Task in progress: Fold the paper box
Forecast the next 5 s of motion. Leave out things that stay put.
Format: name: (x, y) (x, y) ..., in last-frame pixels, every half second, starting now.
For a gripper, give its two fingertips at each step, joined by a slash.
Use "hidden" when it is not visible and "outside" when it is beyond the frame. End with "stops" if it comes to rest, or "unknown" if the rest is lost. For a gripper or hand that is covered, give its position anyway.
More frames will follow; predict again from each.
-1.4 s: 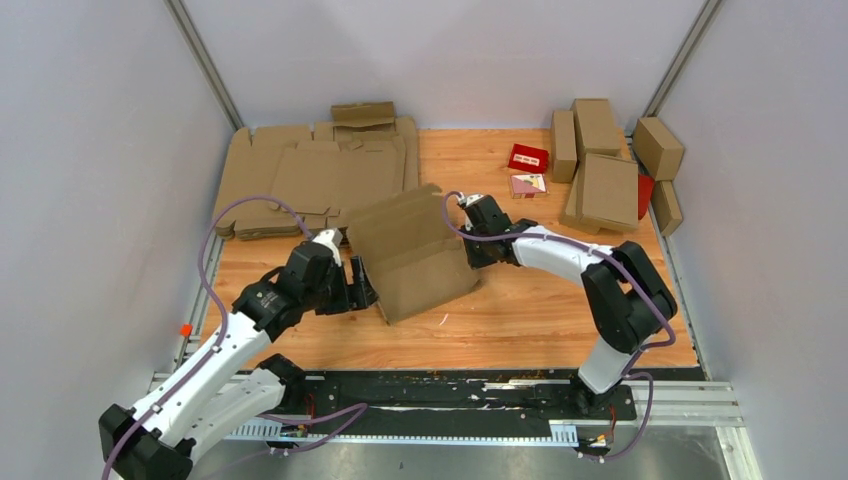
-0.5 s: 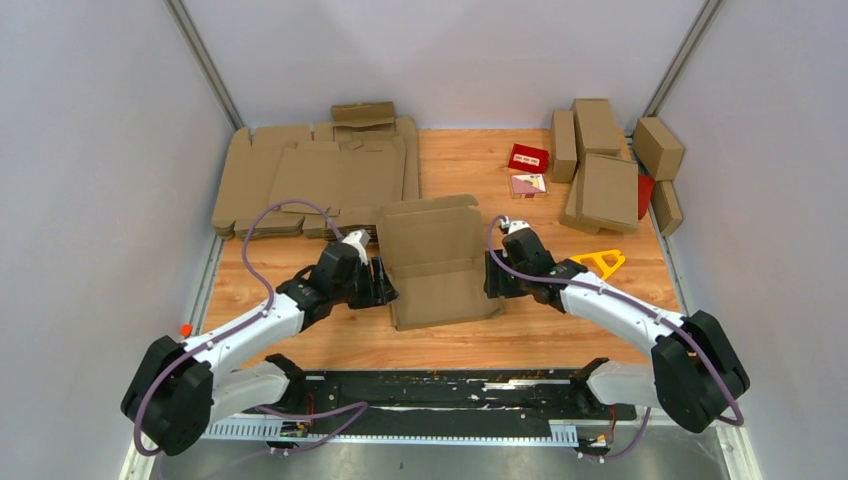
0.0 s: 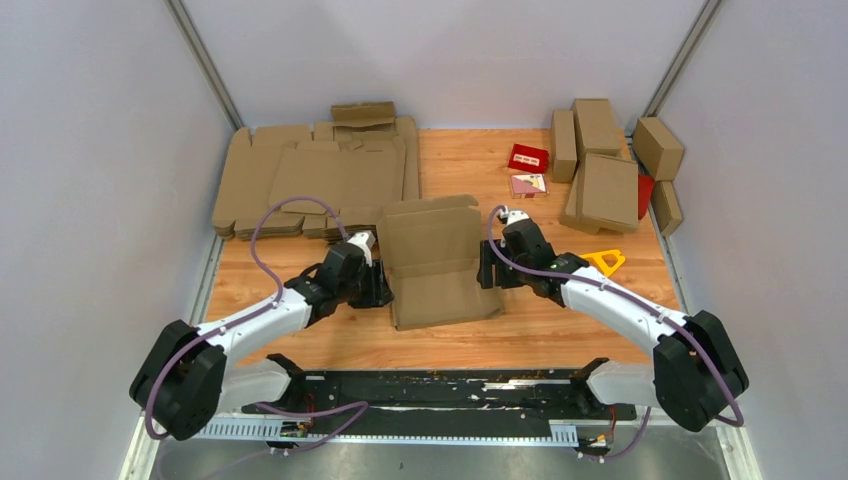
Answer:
robot's right gripper: (479, 277)/(504, 275) (477, 277)/(507, 274) (484, 278)/(518, 275) (492, 282)/(517, 282) (494, 281)/(523, 282) (481, 286)/(507, 285) (473, 290)/(499, 288) (470, 290)/(495, 287) (465, 286)/(490, 282) (464, 291)/(497, 284) (474, 311)/(504, 307)

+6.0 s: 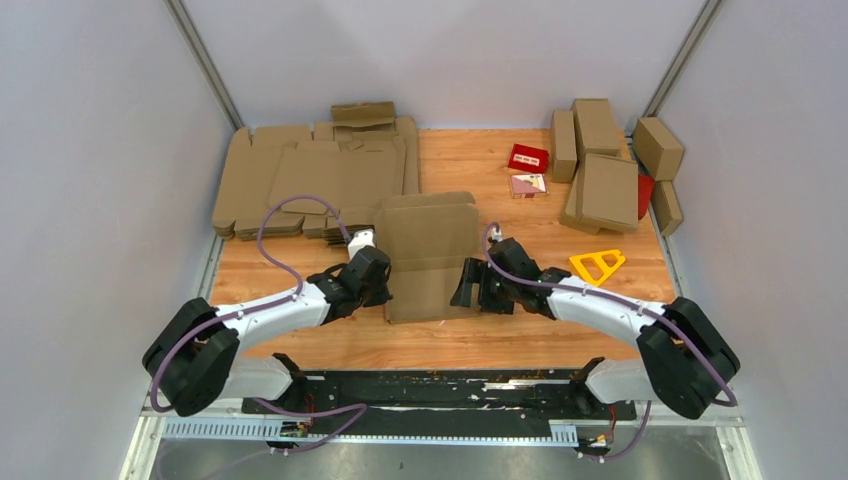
robot's right gripper: (452, 302)/(480, 307) (443, 296)/(473, 296) (468, 279)/(497, 277) (490, 286)/(497, 285) (486, 282)/(488, 282) (481, 285)/(483, 285) (476, 288)/(480, 288) (474, 290)/(477, 289) (462, 286)/(465, 285) (448, 292)/(464, 289) (478, 272)/(495, 270)

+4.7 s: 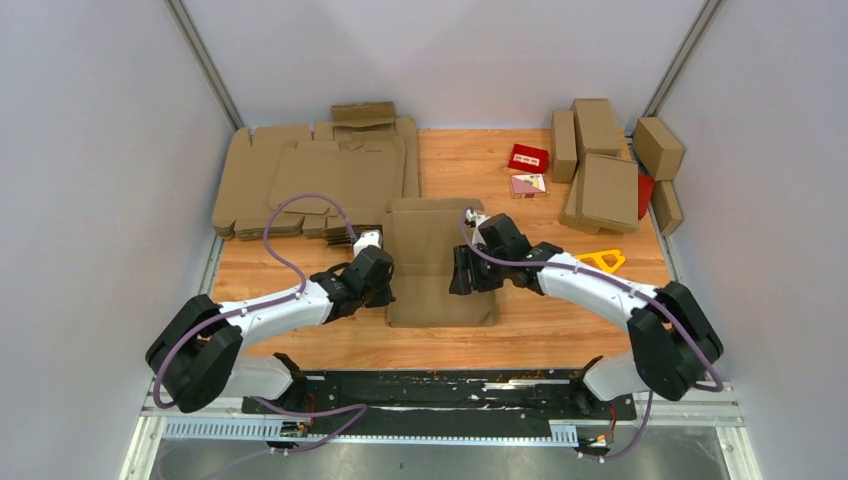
brown cardboard box: (439, 263) (441, 264) (437, 255) (434, 252) (429, 252) (426, 251) (427, 251) (429, 253) (432, 257) (435, 261) (441, 265)
robot's right gripper: (451, 289)/(469, 285) (512, 278)/(530, 280) (503, 293)/(520, 298) (488, 289)/(504, 292) (485, 285)/(500, 288) (478, 279)/(489, 282) (477, 276)/(482, 278) (475, 276)/(480, 278) (475, 283)/(483, 286) (473, 293)/(482, 294) (477, 297)/(486, 297)

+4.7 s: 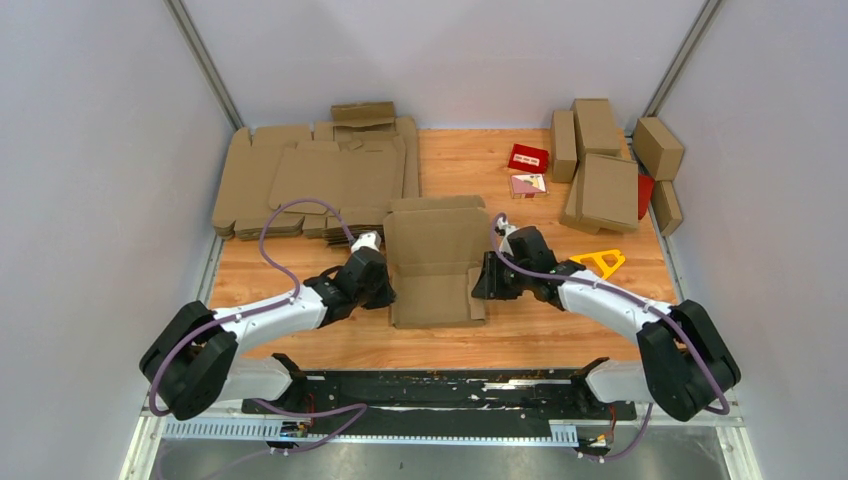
robot's left gripper: (395, 294)/(395, 294) (395, 294)/(395, 294) (396, 294)/(396, 294) (396, 293)/(396, 293) (394, 292)/(395, 292) (387, 289)/(398, 288) (380, 282)/(397, 282) (351, 267)/(383, 267) (361, 251)/(388, 251) (375, 236)/(393, 236) (389, 230)/(389, 230)
robot's right gripper: (473, 293)/(482, 293) (475, 297)/(485, 295) (485, 295)/(487, 295) (484, 296)/(494, 293) (477, 296)/(498, 291) (478, 292)/(504, 287) (475, 293)/(506, 286) (475, 280)/(513, 274) (482, 243)/(517, 244) (471, 215)/(498, 214) (476, 219)/(482, 218)

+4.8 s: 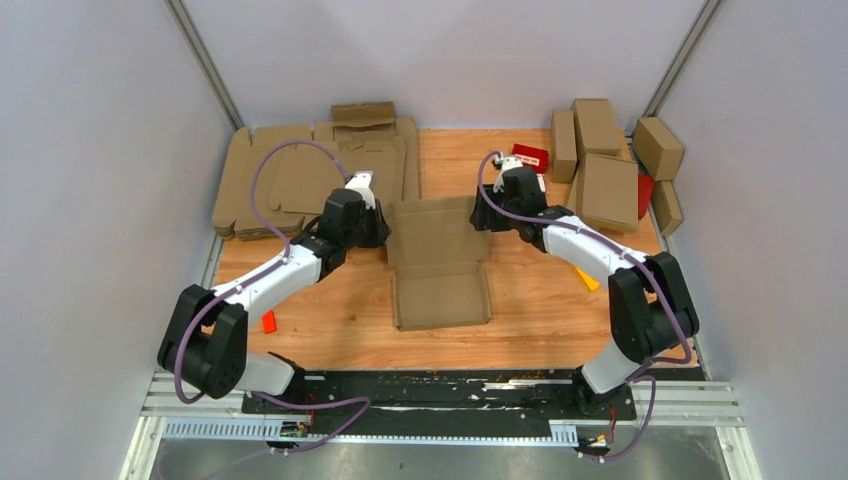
brown cardboard box: (439, 263) (441, 260) (446, 261) (457, 246) (466, 253) (472, 266) (473, 274) (475, 276) (476, 279) stops
robot's left gripper: (386, 230)/(389, 230) (391, 227)/(391, 227) (397, 227)/(397, 227) (413, 209)/(413, 209) (421, 225)/(421, 225) (423, 240)/(423, 240) (423, 245)/(423, 245) (424, 246)/(424, 246) (428, 249)/(428, 249) stops
robot's right gripper: (473, 218)/(489, 217) (480, 214)/(481, 214) (487, 218)/(488, 218) (502, 201)/(503, 201) (505, 221)/(508, 221) (507, 229)/(512, 229) (501, 238)/(523, 238) (499, 245)/(537, 240) (481, 223)/(518, 199) (468, 244)/(483, 208) (462, 240)/(466, 226)

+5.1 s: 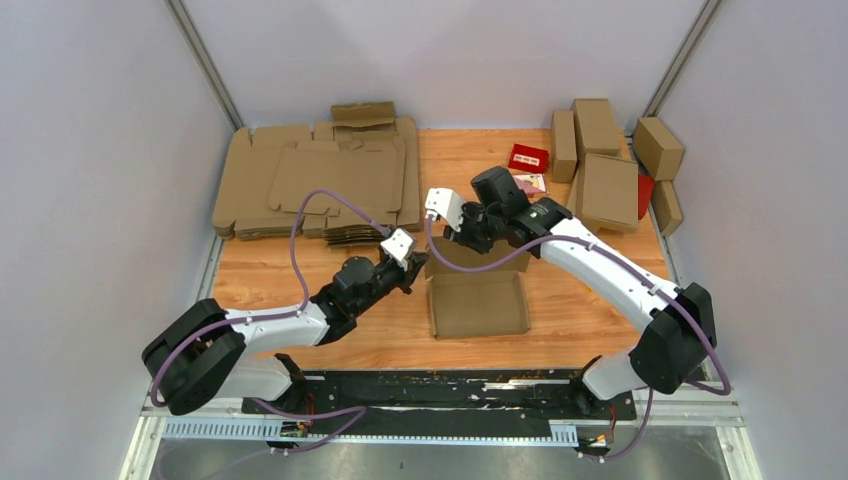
brown cardboard box: (478, 284) (472, 304) (472, 307) (472, 309) stops
robot's left gripper: (427, 255)/(428, 255) (406, 259)/(424, 269) (394, 262)/(420, 268) (392, 262)/(417, 268) (397, 262)/(418, 276) (418, 267)/(436, 282) (417, 274)/(429, 281) (429, 281)/(430, 282) (425, 270)/(443, 279) (431, 270)/(445, 279) (444, 272)/(446, 273)
robot's right gripper: (461, 242)/(463, 233) (458, 268)/(460, 259) (458, 288)/(463, 269) (462, 293)/(472, 268) (464, 298)/(475, 274) (463, 296)/(474, 273) (462, 297)/(475, 274) (463, 299)/(476, 277) (467, 289)/(478, 272) stops

